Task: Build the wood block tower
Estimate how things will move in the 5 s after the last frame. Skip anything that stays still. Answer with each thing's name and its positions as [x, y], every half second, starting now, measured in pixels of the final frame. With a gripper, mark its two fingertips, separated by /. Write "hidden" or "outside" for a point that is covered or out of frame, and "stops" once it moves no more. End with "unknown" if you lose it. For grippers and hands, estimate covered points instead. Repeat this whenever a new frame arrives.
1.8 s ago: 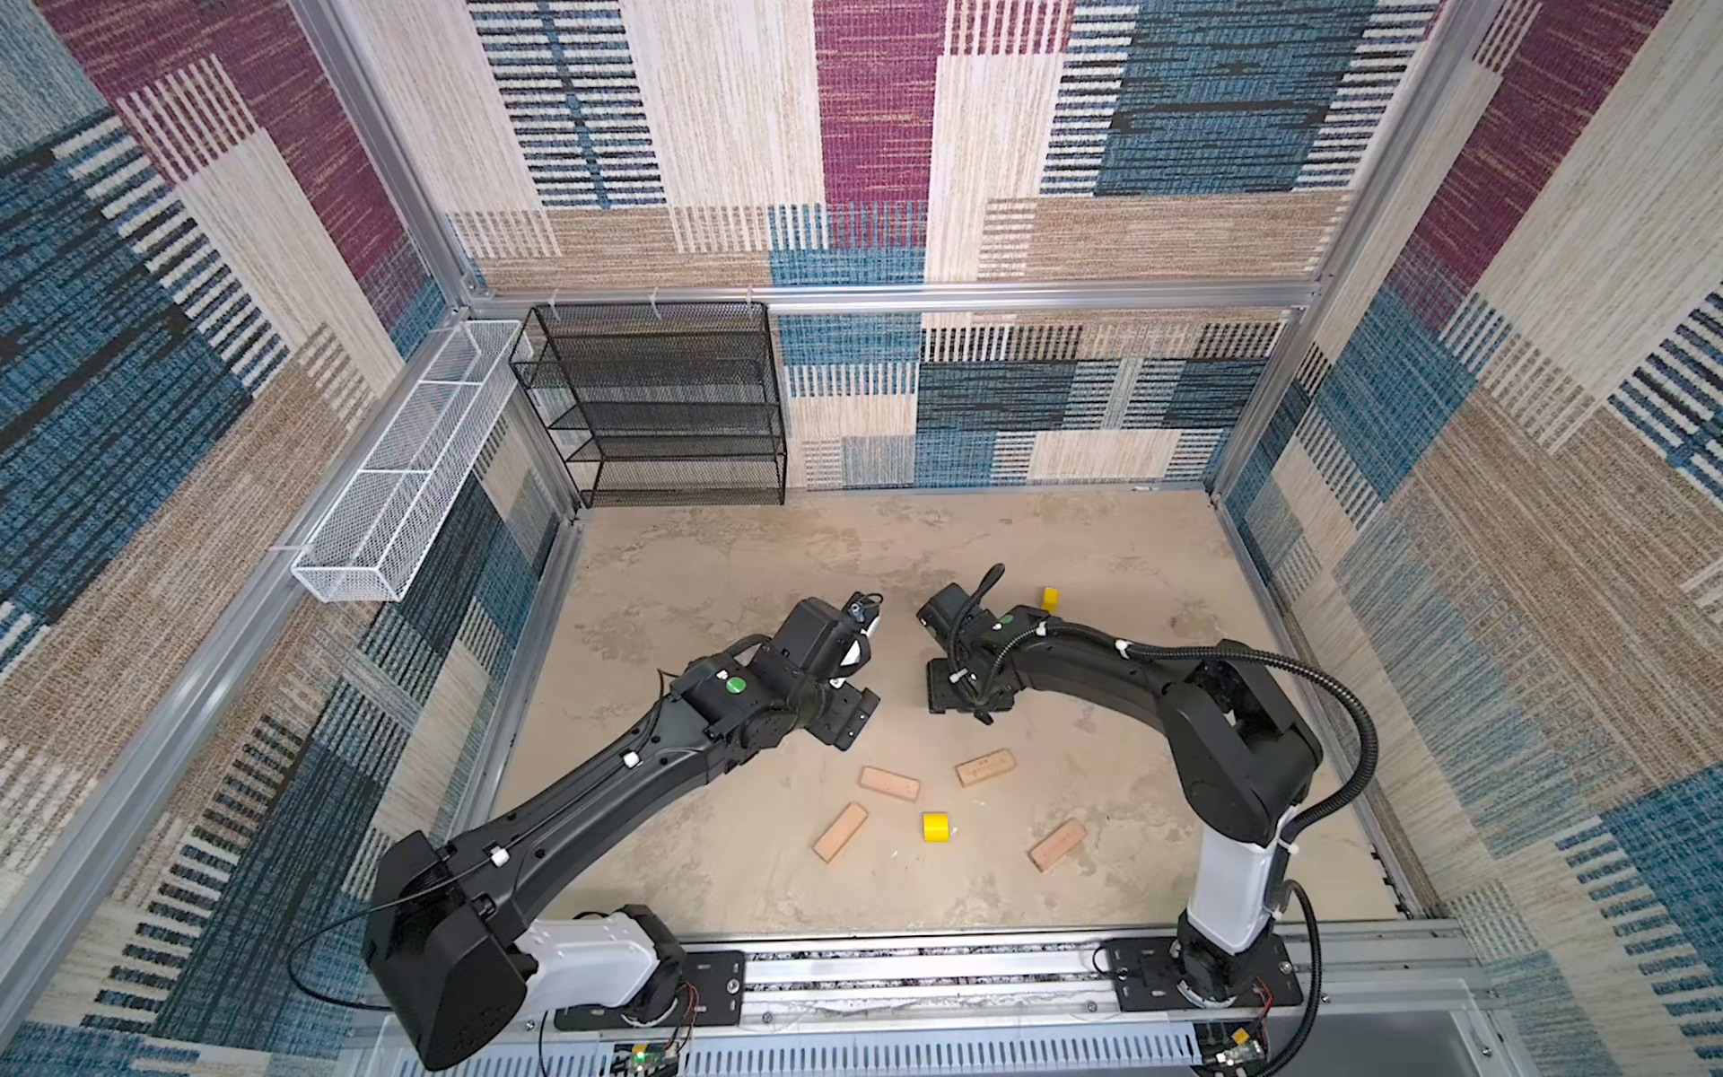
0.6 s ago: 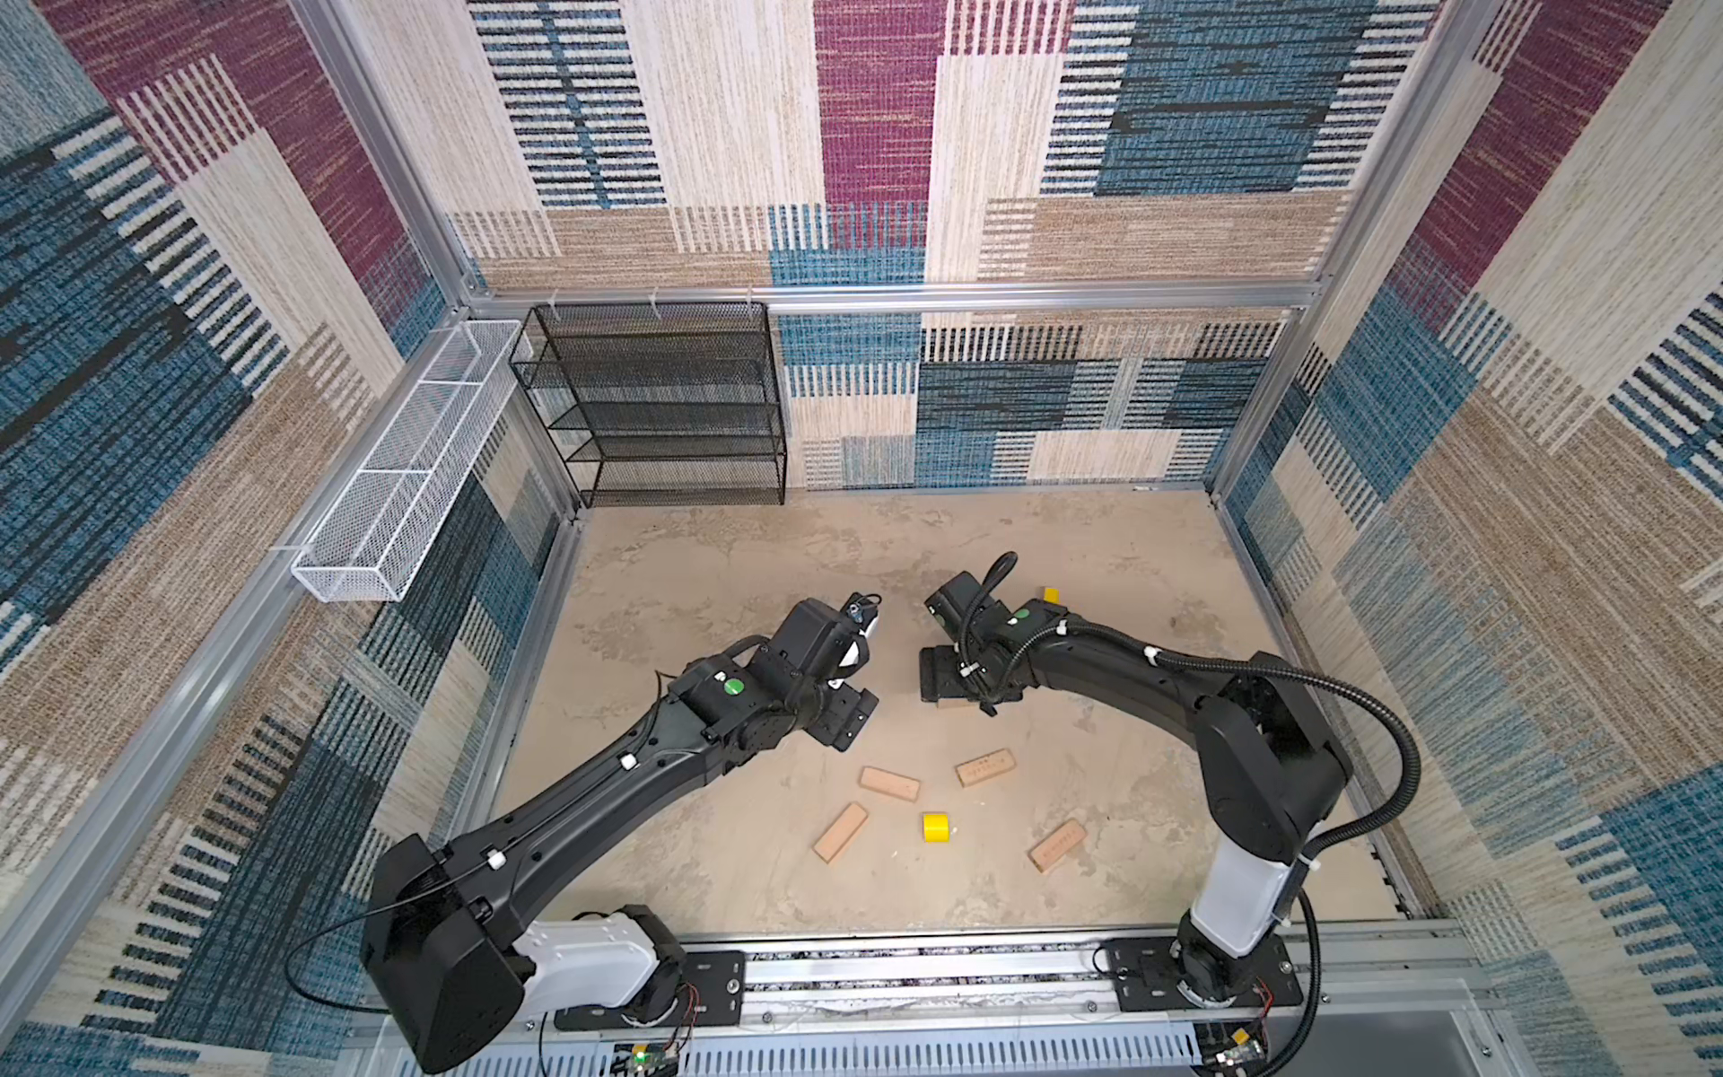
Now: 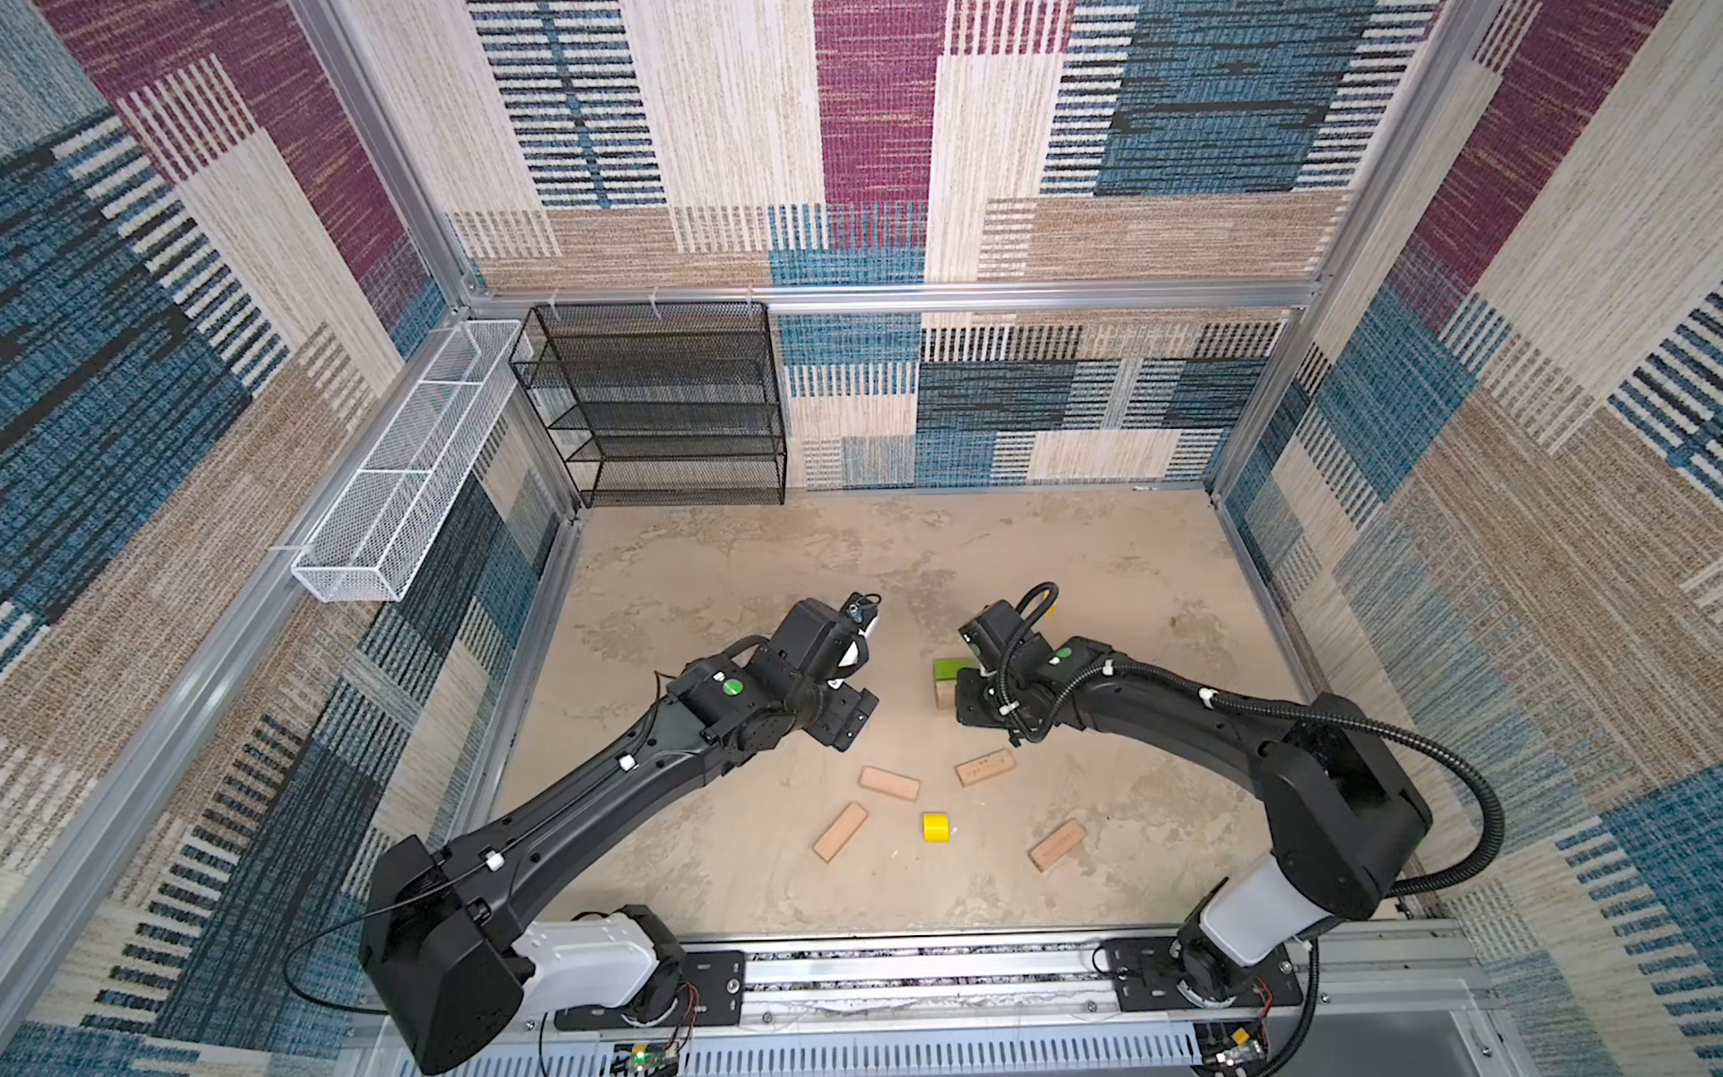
robot's left gripper: [806, 664]/[861, 703] [806, 665]/[861, 704] [805, 665]/[860, 704] [804, 665]/[859, 704] [802, 665]/[858, 704] [797, 660]/[853, 699] [802, 661]/[860, 695] [809, 642]/[865, 671] [862, 671]/[892, 678] [896, 694]/[912, 692] [914, 697]/[922, 695]
robot's right gripper: [959, 706]/[978, 707] [957, 706]/[958, 706] [957, 706]/[959, 707] [955, 701]/[956, 701] [958, 698]/[959, 699] [967, 651]/[968, 651] [984, 661]/[986, 661] [993, 637]/[994, 637] [1010, 662]/[1011, 662] [1004, 680]/[1006, 680] [1000, 681]/[1001, 681]

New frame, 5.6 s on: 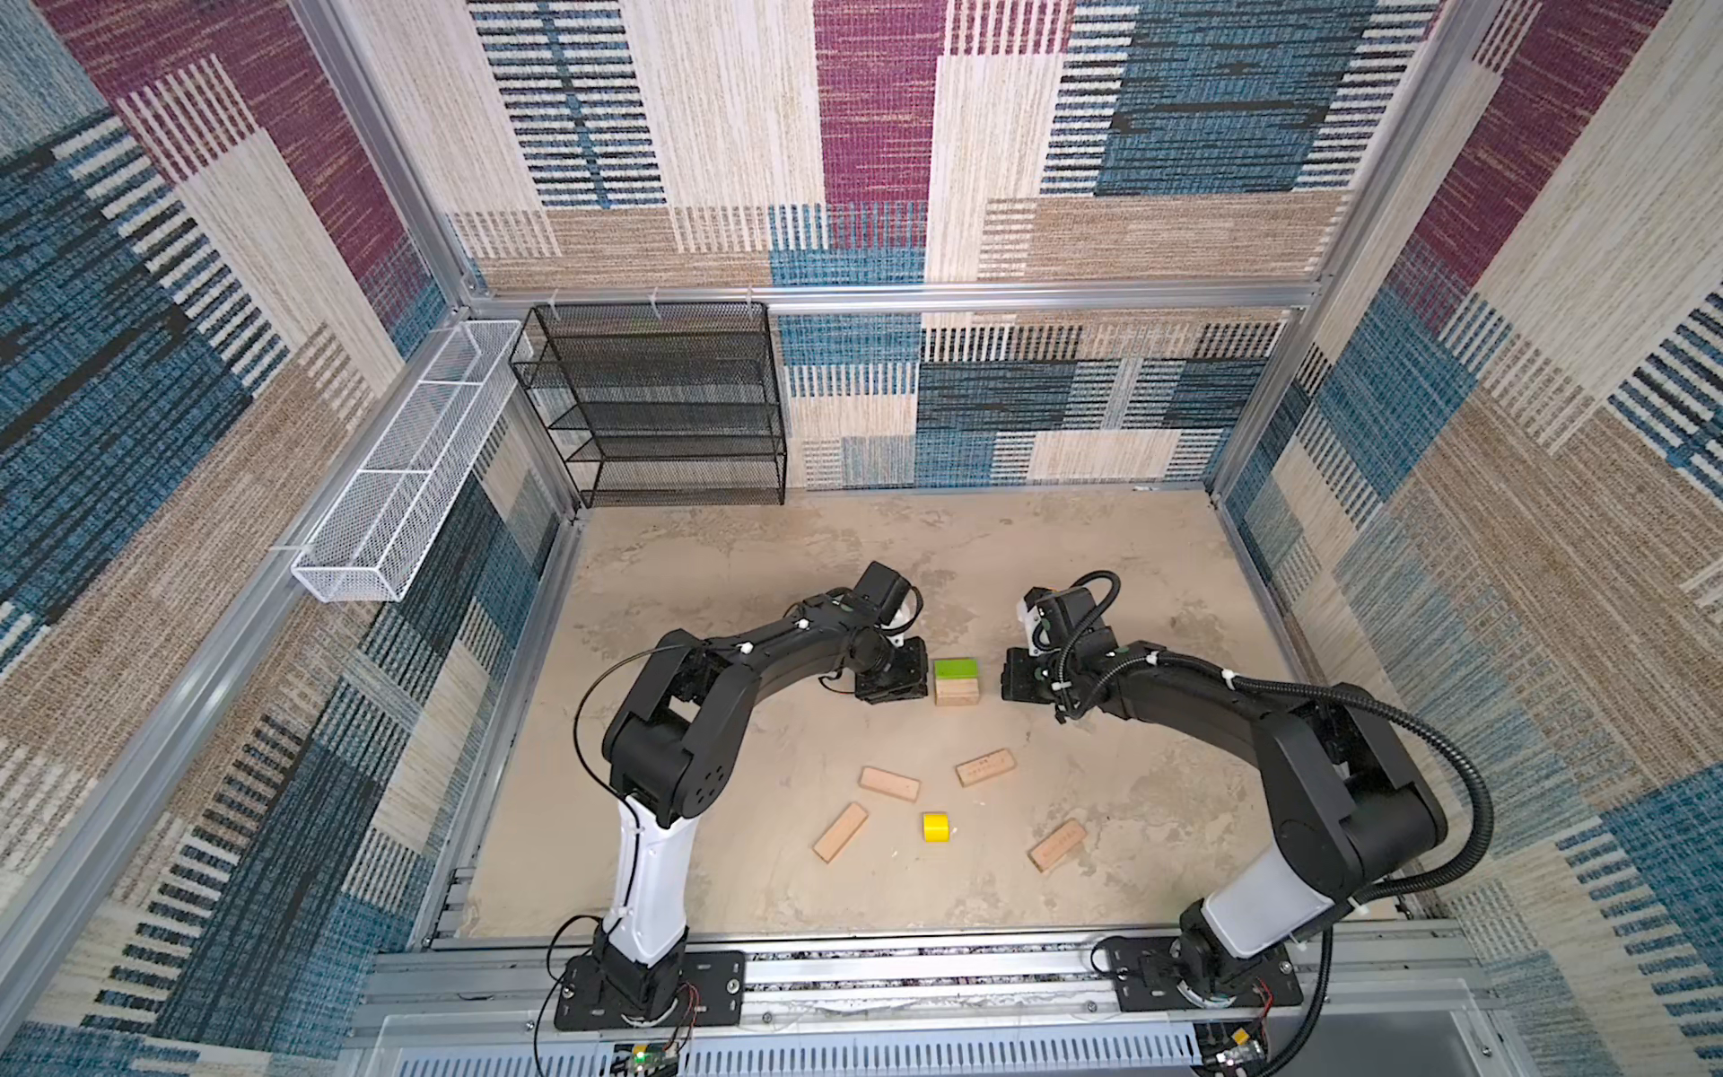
robot's left gripper: [923, 693]/[928, 692] [928, 695]/[931, 694] [930, 694]/[933, 693] [933, 694]/[935, 693] [931, 694]/[933, 693] [929, 690]/[931, 690] [894, 638]/[903, 636] [826, 599]/[840, 600] [829, 607]/[846, 612] [837, 600]/[854, 610] [852, 631]/[867, 642]
robot's right gripper: [1003, 679]/[1004, 679] [1004, 678]/[1005, 678] [1007, 677]/[1009, 677] [1008, 678]/[1009, 678] [1008, 679]/[1010, 679] [1009, 678]/[1010, 678] [1016, 659]/[1018, 659] [1036, 595]/[1065, 593] [1025, 590]/[1067, 572] [990, 682]/[1026, 613] [992, 748]/[999, 685]

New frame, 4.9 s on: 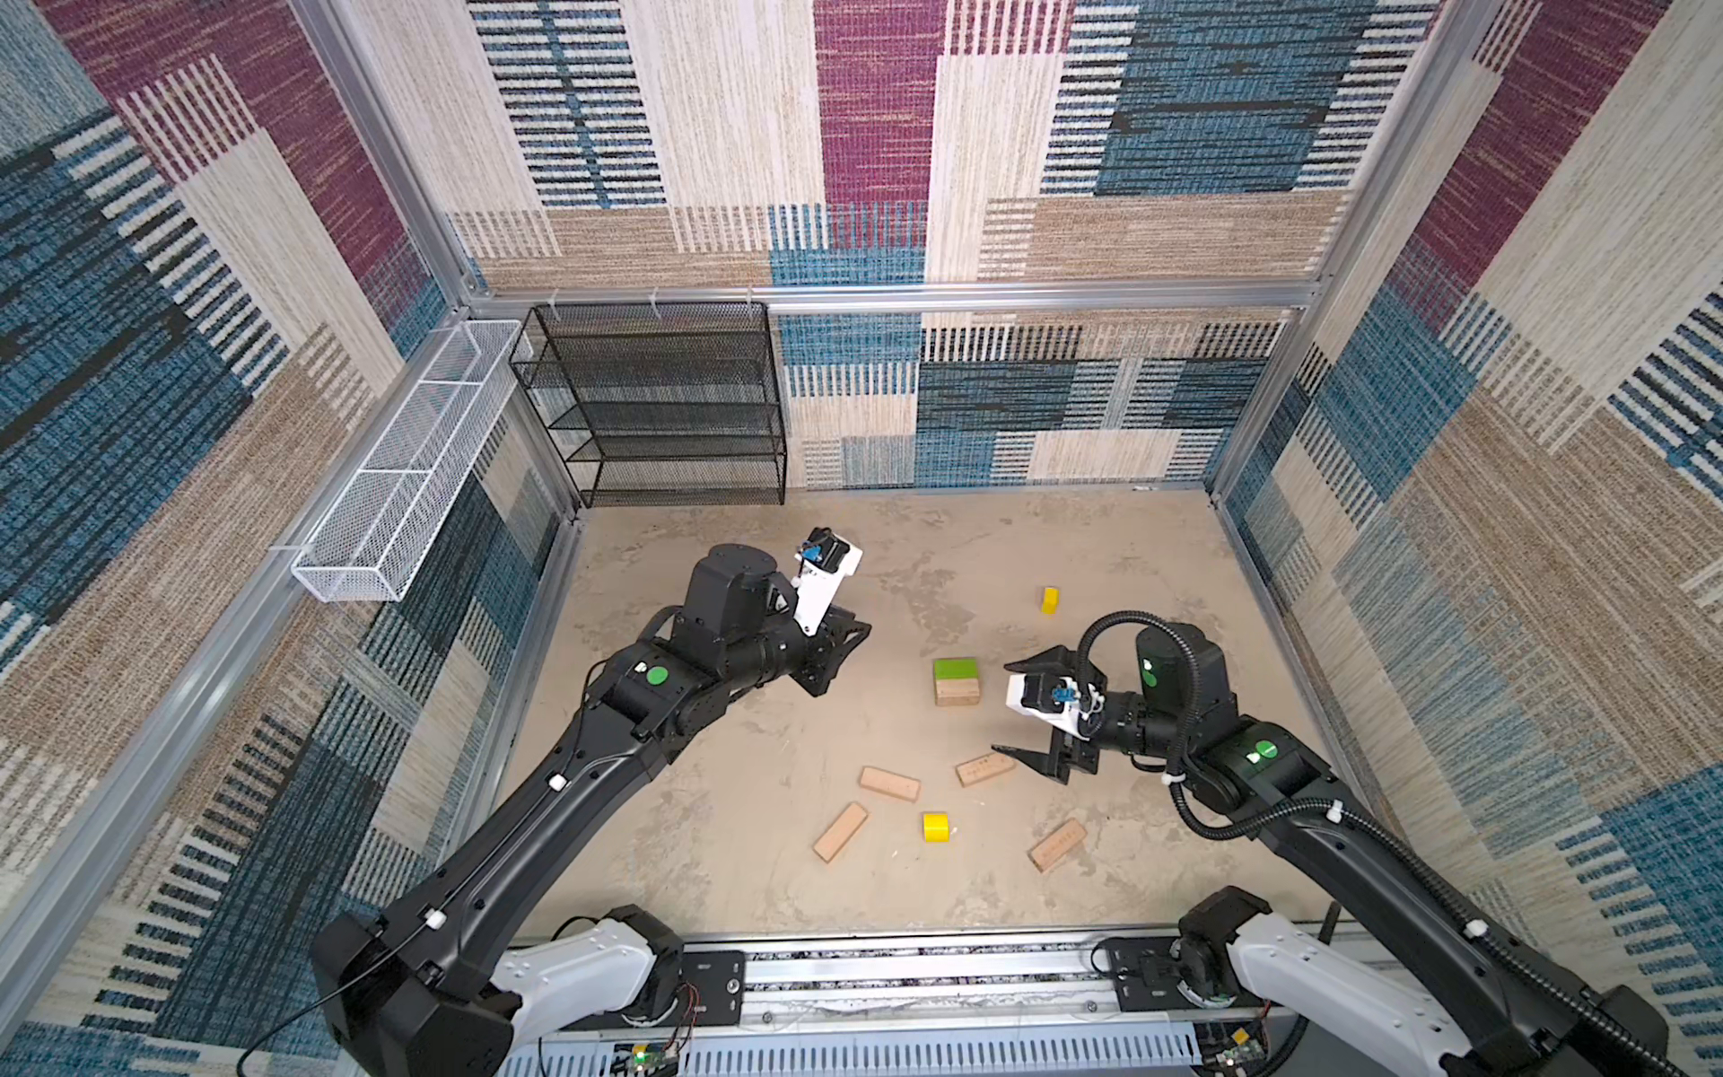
robot's left gripper: [852, 618]/[867, 630] [843, 661]/[857, 673] [843, 657]/[859, 669] [846, 655]/[863, 669] [838, 651]/[856, 664] stops
robot's right gripper: [993, 746]/[1005, 670] [996, 767]/[997, 719] [1009, 788]/[1008, 736] [1003, 796]/[1003, 757] [993, 796]/[995, 754] [979, 798]/[981, 755] [973, 803]/[974, 765] [982, 806]/[984, 770] stops

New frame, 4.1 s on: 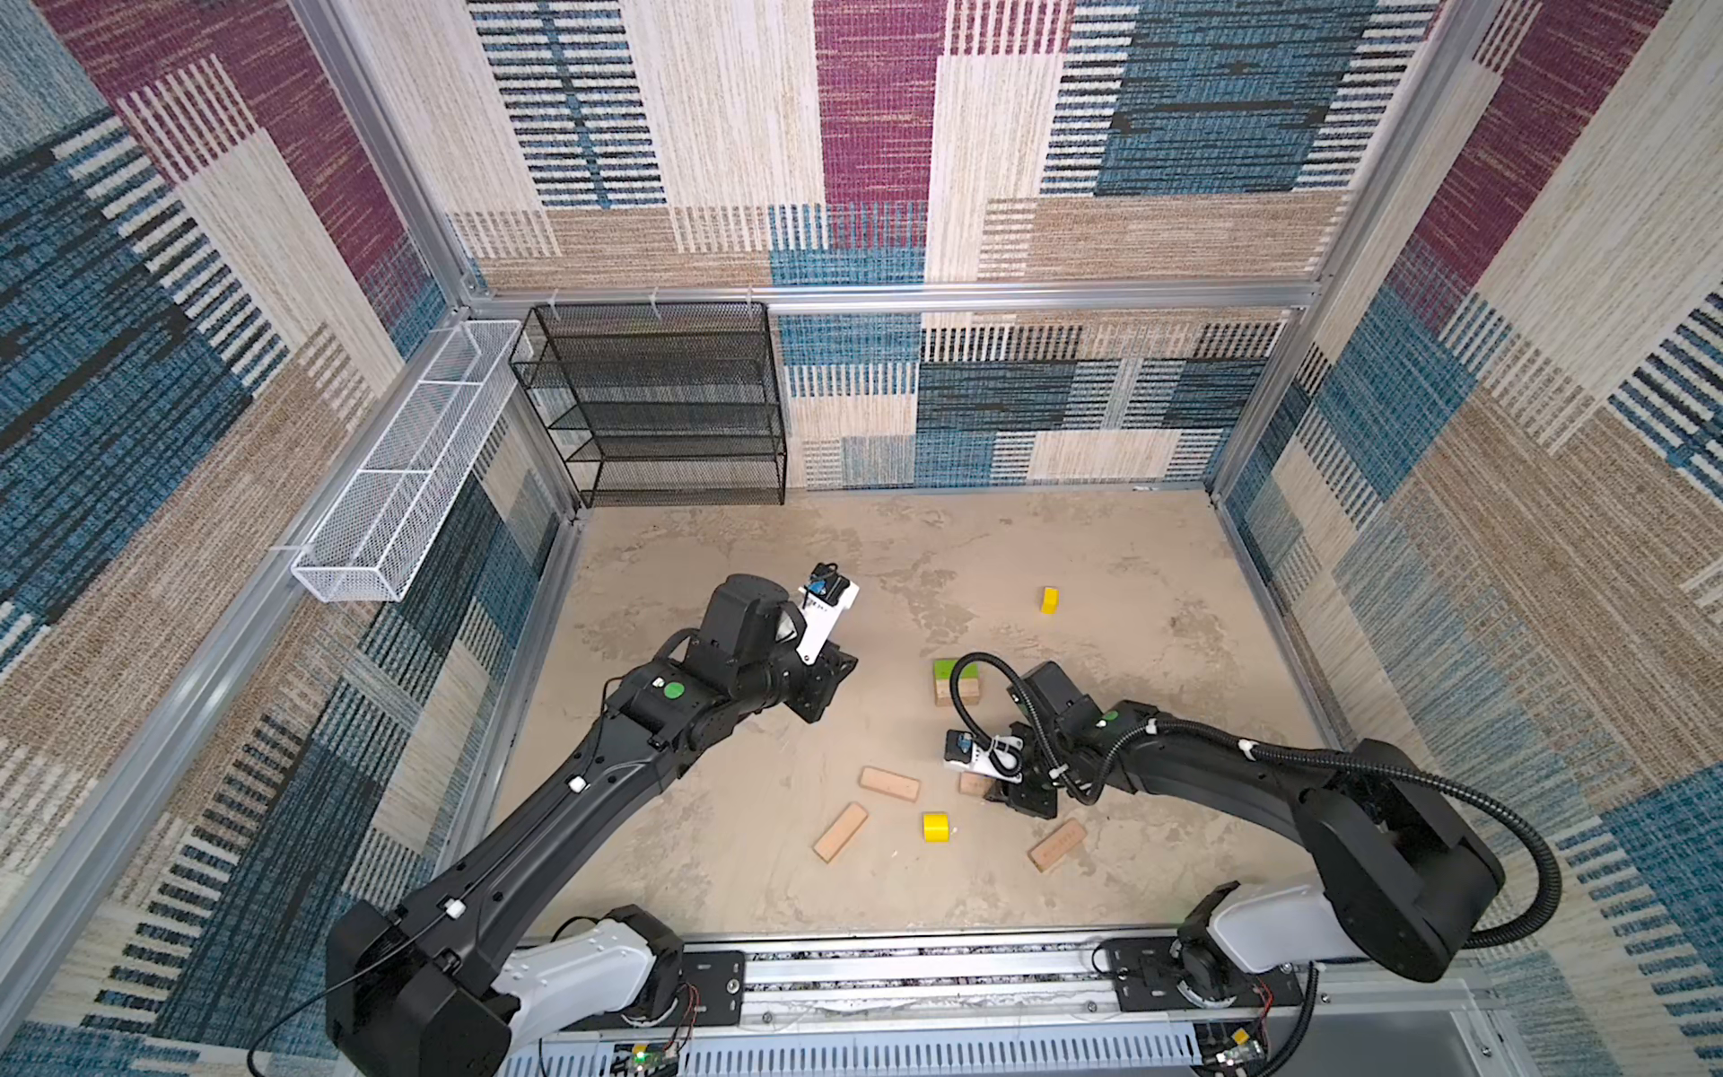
plain rectangular wood block: [988, 786] [988, 786] [988, 786] [989, 779] [990, 760] [993, 730] [999, 693] [1005, 670] [992, 643] hidden hidden
robot's right gripper: [987, 799]/[988, 778] [991, 797]/[992, 779] [990, 796]/[992, 778] [991, 796]/[993, 777] [992, 772]/[995, 753] [989, 734]/[994, 716] [991, 695]/[999, 676] [998, 678]/[1009, 662] [987, 649]/[1001, 638] [970, 637]/[986, 635] [958, 657]/[975, 658]

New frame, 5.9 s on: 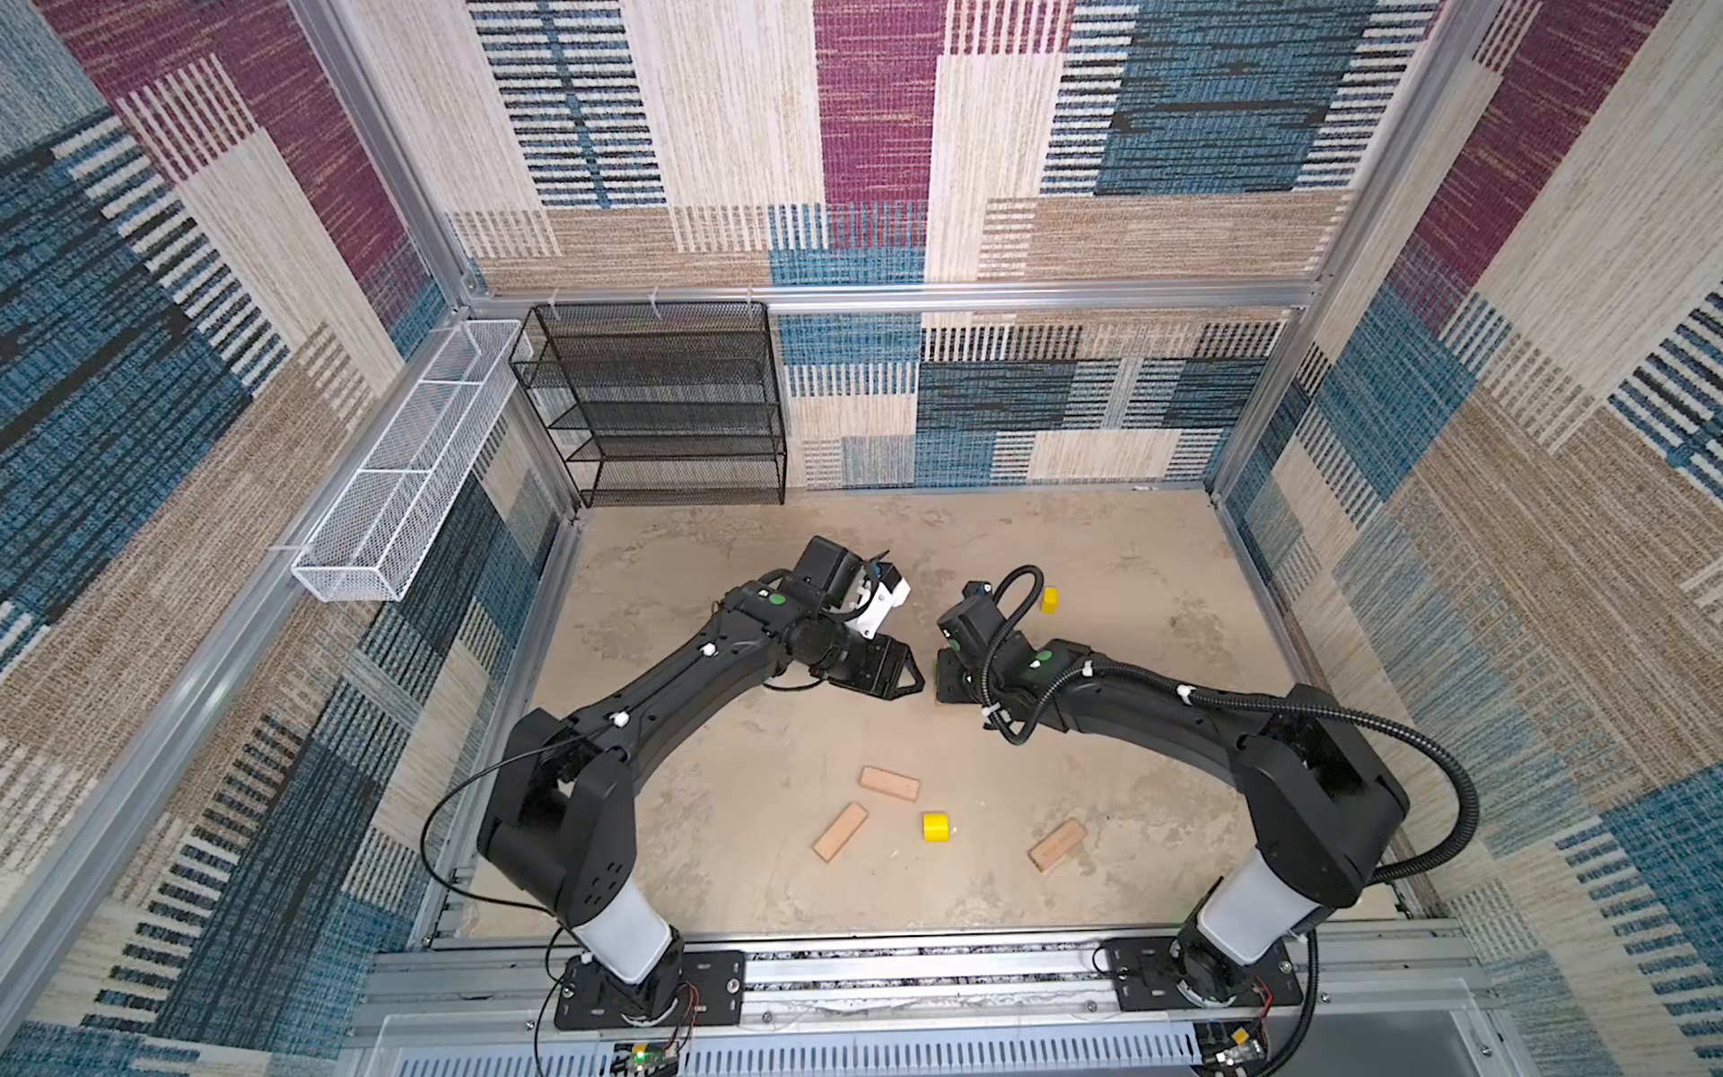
robot's left gripper: [888, 678]/[922, 686] [892, 682]/[929, 680] [874, 679]/[918, 670] [870, 672]/[911, 661] stops

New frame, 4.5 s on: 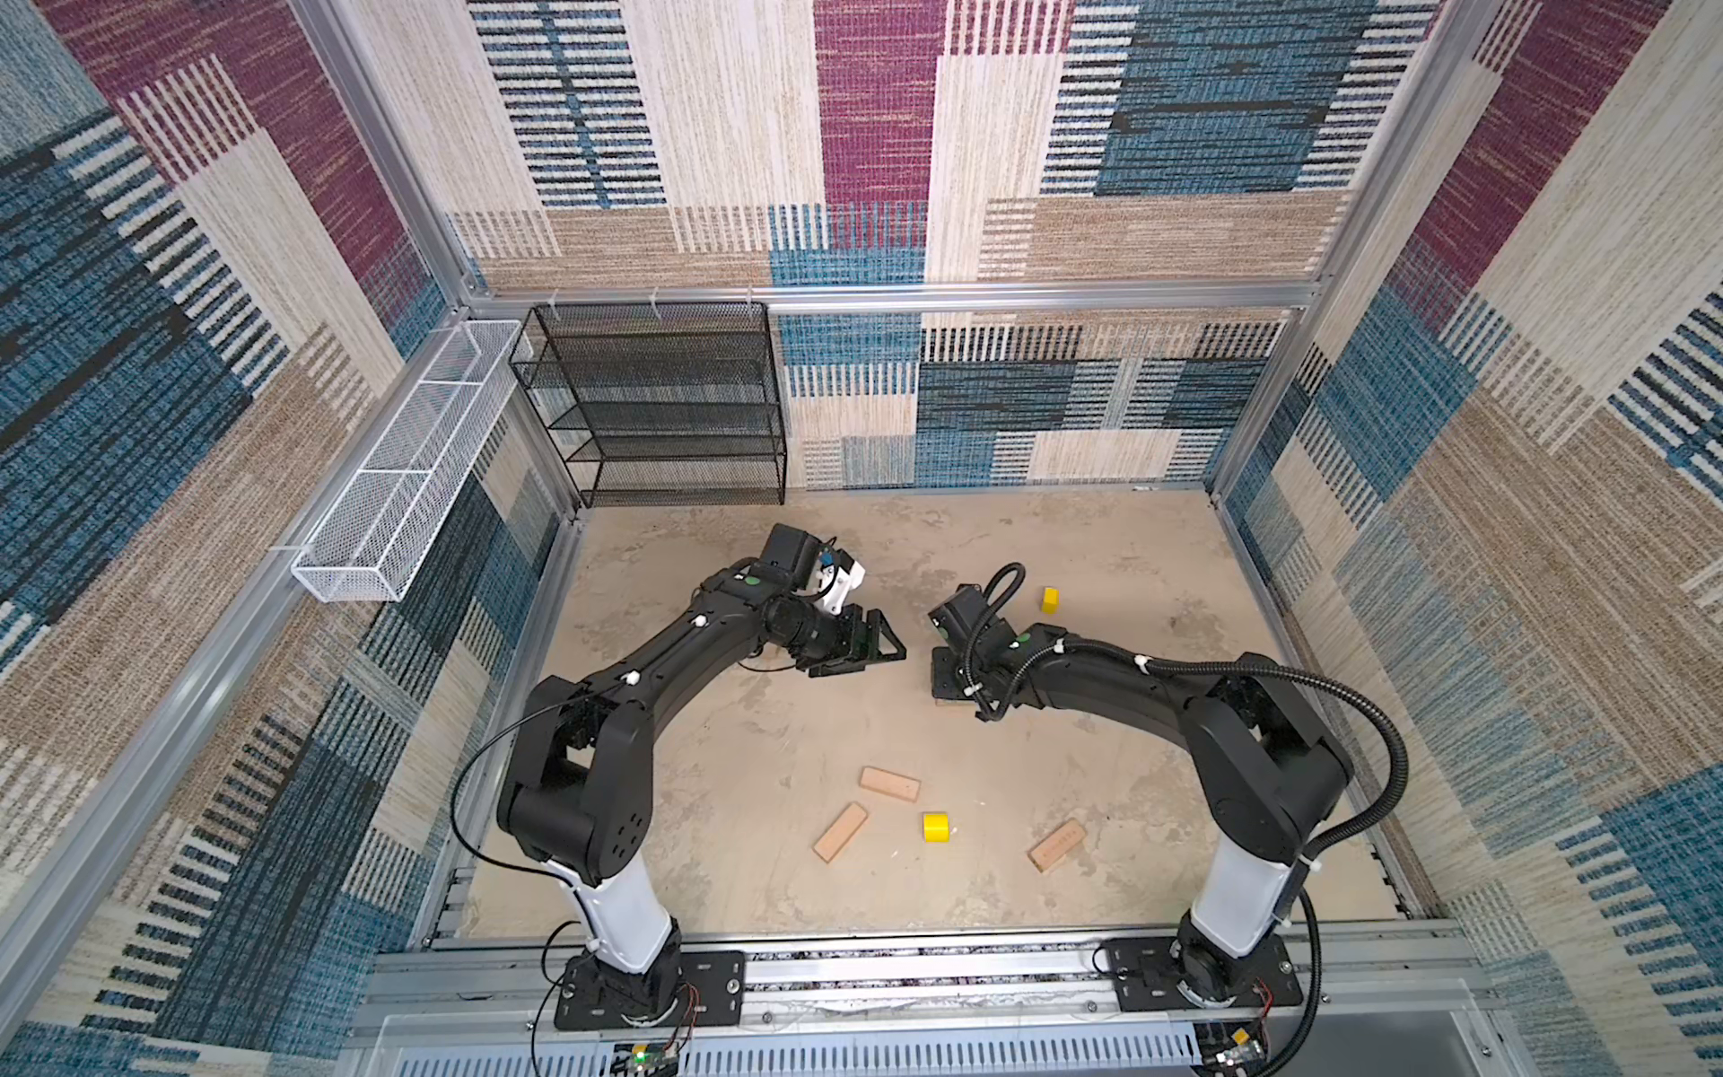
robot's right gripper: [941, 675]/[960, 676] [941, 675]/[960, 676] [939, 676]/[960, 677] [941, 675]/[957, 675] [939, 677]/[961, 677] [937, 676]/[960, 677] [937, 677]/[960, 678] [930, 676]/[969, 677] [929, 669]/[974, 670] [926, 657]/[988, 660] [939, 637]/[1005, 647]

